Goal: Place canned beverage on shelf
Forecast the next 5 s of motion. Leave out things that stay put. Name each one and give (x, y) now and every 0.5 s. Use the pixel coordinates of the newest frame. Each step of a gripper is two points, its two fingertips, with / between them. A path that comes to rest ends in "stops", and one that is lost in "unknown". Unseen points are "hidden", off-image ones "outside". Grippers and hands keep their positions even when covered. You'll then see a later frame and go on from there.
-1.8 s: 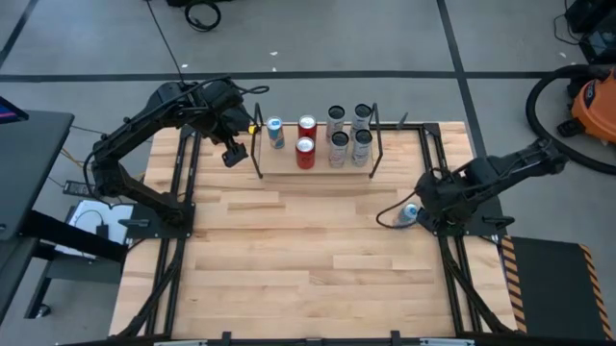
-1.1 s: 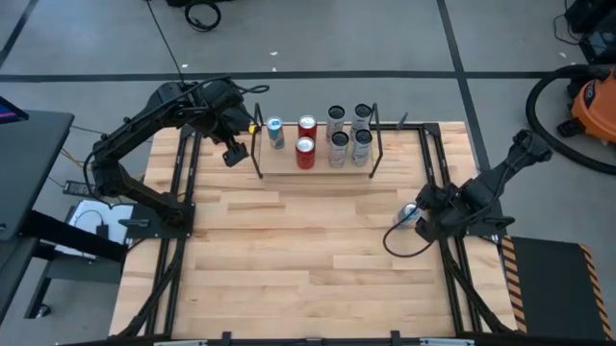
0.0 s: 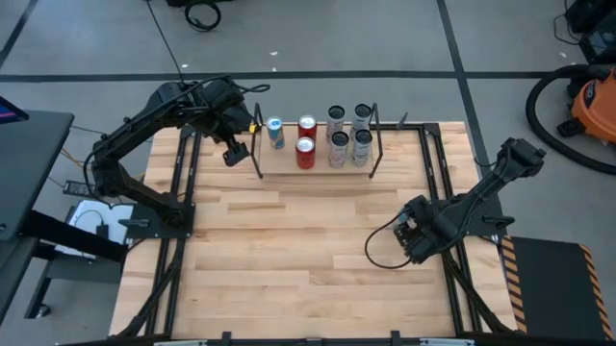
blue and silver can: (406, 216) (406, 216) (406, 216) (403, 213) (394, 211) (374, 212) (354, 212) (341, 214) (330, 216) (323, 222) (320, 229)
robot's left gripper: (241, 134)/(250, 154) (241, 133)/(250, 155) (241, 133)/(250, 154) (252, 124)/(261, 145) (255, 121)/(265, 142) (270, 128)/(278, 148) (297, 149)/(297, 174) (306, 154)/(306, 180) (306, 163)/(309, 187) (306, 182)/(306, 207) (313, 194)/(312, 219)
robot's right gripper: (406, 225)/(425, 215) (399, 222)/(420, 214) (398, 219)/(419, 213) (402, 217)/(416, 212) (389, 216)/(402, 209) (371, 208)/(383, 198) (350, 215)/(358, 201) (341, 222)/(346, 206) (329, 227)/(331, 210) (323, 231)/(324, 216) (318, 236)/(319, 221)

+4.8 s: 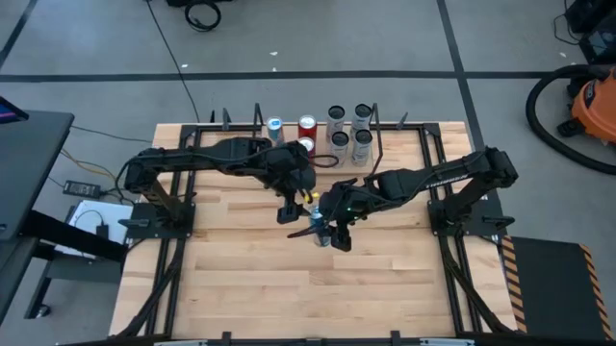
blue and silver can: (321, 227) (319, 232) (321, 233) (317, 232) (315, 231) (311, 227) (313, 228) (312, 228) (307, 225) (295, 205) (286, 187)
robot's left gripper: (311, 190)/(309, 215) (313, 201)/(312, 225) (314, 203)/(311, 227) (315, 206)/(311, 230) (315, 207)/(312, 231) (314, 210)/(311, 233) (316, 213)/(313, 232) (315, 216)/(312, 230) (313, 215)/(309, 230) (294, 200)/(291, 214) (291, 172)/(288, 186)
robot's right gripper: (321, 234)/(322, 219) (318, 239)/(318, 224) (321, 242)/(321, 226) (321, 238)/(322, 223) (316, 239)/(316, 223) (313, 234)/(313, 218) (313, 234)/(314, 219) (313, 237)/(314, 221) (314, 242)/(313, 220) (326, 244)/(323, 221) (350, 209)/(349, 184)

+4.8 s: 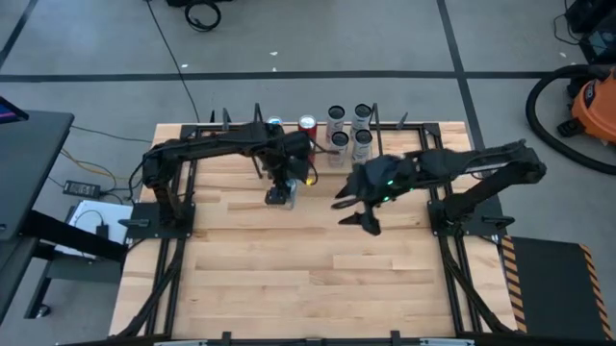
blue and silver can: (288, 193) (284, 178) (281, 164) (279, 155) (276, 151) stops
robot's left gripper: (292, 184)/(289, 198) (288, 157)/(285, 171) (285, 146)/(283, 159) (282, 144)/(281, 156) (279, 142)/(276, 155) (276, 139)/(274, 152) (280, 139)/(278, 154) (286, 128)/(285, 144) (287, 125)/(286, 142) (284, 126)/(289, 140) (269, 123)/(285, 130)
robot's right gripper: (338, 223)/(336, 199) (365, 201)/(364, 176) (365, 197)/(365, 172) (365, 194)/(366, 168) (365, 194)/(366, 168) (365, 194)/(366, 168) (365, 194)/(366, 168) (365, 194)/(366, 168) (383, 178)/(384, 151) (397, 182)/(395, 155) (396, 184)/(394, 157)

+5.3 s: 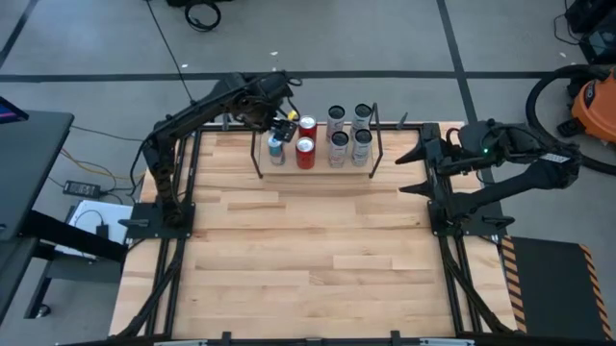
robot's left gripper: (266, 130)/(282, 137) (269, 136)/(284, 144) (263, 135)/(279, 143) (268, 139)/(283, 148) (268, 137)/(283, 145) (271, 139)/(286, 146) (273, 138)/(287, 145) (268, 141)/(279, 149) stops
robot's right gripper: (399, 190)/(395, 164) (397, 193)/(393, 168) (396, 197)/(391, 172) (392, 200)/(388, 175) stops

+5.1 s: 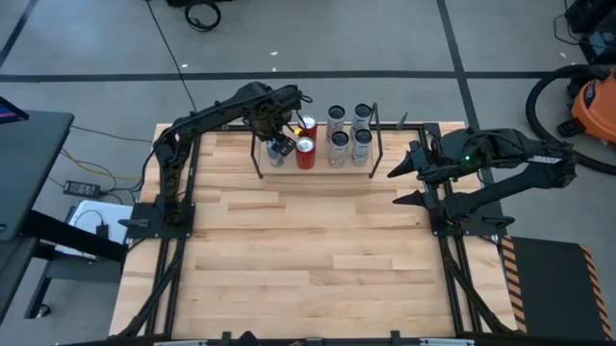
robot's left gripper: (268, 141)/(279, 151) (269, 140)/(280, 150) (269, 140)/(280, 150) (268, 139)/(279, 149) (270, 137)/(282, 148) (268, 134)/(280, 145) (260, 127)/(272, 142) (244, 128)/(256, 146) (224, 132)/(239, 151) (224, 154)/(239, 170) (247, 183)/(257, 200)
robot's right gripper: (393, 203)/(388, 178) (393, 203)/(388, 178) (393, 203)/(388, 178) (393, 203)/(388, 178) (393, 203)/(388, 178) (393, 203)/(388, 178) (393, 202)/(388, 178) (388, 197)/(384, 172) (435, 182)/(423, 154) (445, 181)/(436, 154) (421, 189)/(416, 164)

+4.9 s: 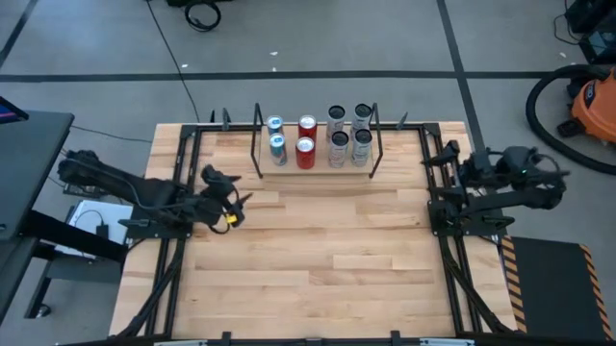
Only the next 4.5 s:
robot's left gripper: (241, 176)/(252, 192) (264, 213)/(264, 232) (257, 223)/(254, 241) (256, 224)/(253, 242) (257, 224)/(254, 242) (257, 224)/(254, 242) (257, 224)/(254, 242) (254, 218)/(250, 236) (248, 203)/(244, 222) (240, 184)/(238, 201)
robot's right gripper: (426, 188)/(420, 163) (396, 189)/(398, 166) (387, 191)/(392, 169) (386, 194)/(391, 172) (387, 208)/(387, 185) (387, 211)/(386, 189) (387, 209)/(386, 188) (388, 209)/(386, 188) (387, 207)/(387, 185) (386, 203)/(386, 183)

